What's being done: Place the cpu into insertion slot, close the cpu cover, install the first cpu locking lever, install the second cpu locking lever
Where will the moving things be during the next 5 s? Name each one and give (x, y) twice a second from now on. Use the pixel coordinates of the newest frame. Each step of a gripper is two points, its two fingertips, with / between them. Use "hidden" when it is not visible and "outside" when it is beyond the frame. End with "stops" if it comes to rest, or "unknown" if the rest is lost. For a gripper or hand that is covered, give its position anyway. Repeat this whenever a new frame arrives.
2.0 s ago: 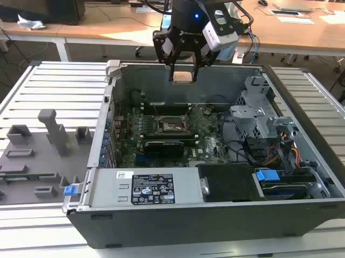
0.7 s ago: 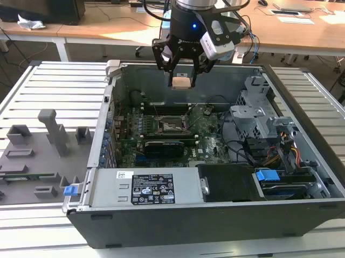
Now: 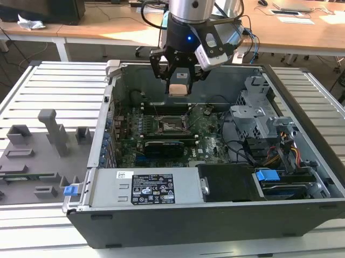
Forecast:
square silver CPU: (178, 90) (176, 94) (174, 98) (174, 101) (173, 104) (173, 106) stops
gripper: (187, 94)/(169, 93) (185, 98)/(167, 97) (183, 101)/(166, 100) (182, 105)/(165, 104) (182, 107)/(165, 107) (182, 108)/(165, 107) (182, 109)/(166, 106) (183, 110)/(167, 106) (183, 111)/(168, 106) stops

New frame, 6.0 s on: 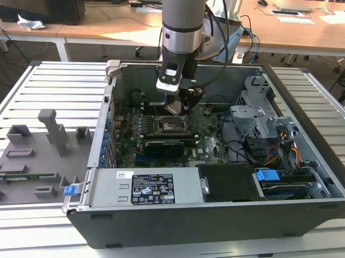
square silver CPU: (175, 108) (175, 109) (175, 109) (175, 110) (176, 110) (176, 111) (177, 112) (176, 113) (175, 116) (174, 118) (173, 118)
gripper: (184, 115)/(172, 106) (183, 115)/(173, 106) (183, 116)/(174, 106) (183, 117)/(175, 106) (182, 118)/(176, 107) (182, 119)/(177, 107) (181, 120)/(178, 108) (180, 122)/(178, 110) (179, 125)/(177, 113) (177, 126)/(175, 115) (176, 126)/(174, 114)

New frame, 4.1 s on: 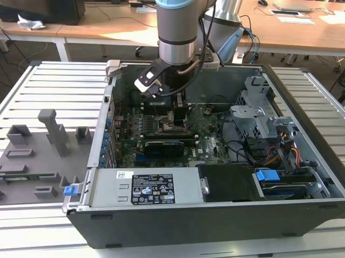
square silver CPU: (175, 116) (174, 118) (173, 118) (172, 119) (172, 121) stops
gripper: (178, 126)/(177, 114) (177, 126)/(175, 115) (176, 126)/(174, 114) (175, 126)/(173, 115) (174, 128)/(173, 117) (174, 130)/(172, 119) stops

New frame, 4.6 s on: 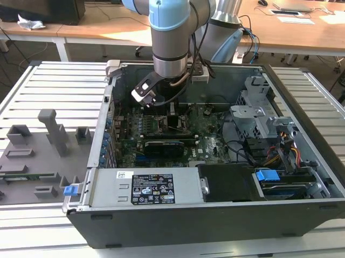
gripper: (173, 131)/(172, 120) (173, 132)/(172, 119) (173, 131)/(172, 118) (173, 131)/(172, 118) (173, 130)/(172, 117) (173, 129)/(172, 119) (173, 127)/(172, 122) (173, 125)/(173, 124) stops

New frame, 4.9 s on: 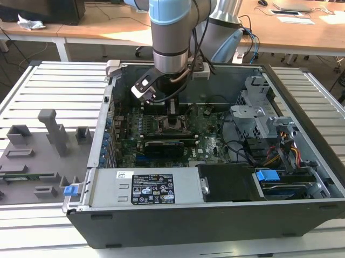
gripper: (173, 123)/(173, 123) (173, 118)/(173, 118) (174, 112)/(174, 111) (174, 111)/(174, 110) (174, 111)/(174, 110) (174, 111)/(174, 110) (174, 110)/(174, 109) (175, 107)/(175, 107) (185, 107)/(185, 107) (195, 107)/(195, 107) (202, 107)/(202, 107)

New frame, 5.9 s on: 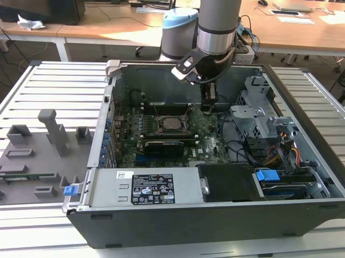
metal CPU socket cover: (190, 117) (189, 116) (188, 116) (187, 116) (184, 115) (182, 116) (175, 119) (172, 121) stops
gripper: (205, 111)/(205, 111) (202, 111)/(201, 111) (199, 111)/(199, 111) (196, 111)/(196, 111) (193, 111)/(193, 111) (193, 111)/(193, 111) (192, 111)/(192, 111) (191, 111)/(190, 111) (188, 112)/(188, 112) (184, 113)/(184, 113) (179, 116)/(179, 116)

